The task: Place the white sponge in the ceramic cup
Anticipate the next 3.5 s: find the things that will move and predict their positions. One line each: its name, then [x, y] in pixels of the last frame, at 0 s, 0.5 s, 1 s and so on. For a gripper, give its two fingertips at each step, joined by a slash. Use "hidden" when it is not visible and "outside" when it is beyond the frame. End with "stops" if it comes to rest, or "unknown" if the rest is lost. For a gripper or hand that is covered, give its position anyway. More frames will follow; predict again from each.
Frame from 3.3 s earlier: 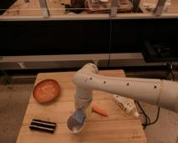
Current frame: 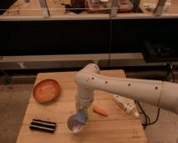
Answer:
blue-grey sponge: [81, 117] [79, 117] [78, 117] [76, 117] [75, 118] [74, 120] [73, 122] [72, 122]
robot gripper: [77, 116]/[86, 118] [75, 116]/[84, 118] [74, 116]/[83, 118] [73, 116]/[83, 118] [71, 117]/[82, 119] [70, 119]/[81, 121] [69, 120]/[80, 122] [68, 120]/[79, 122]

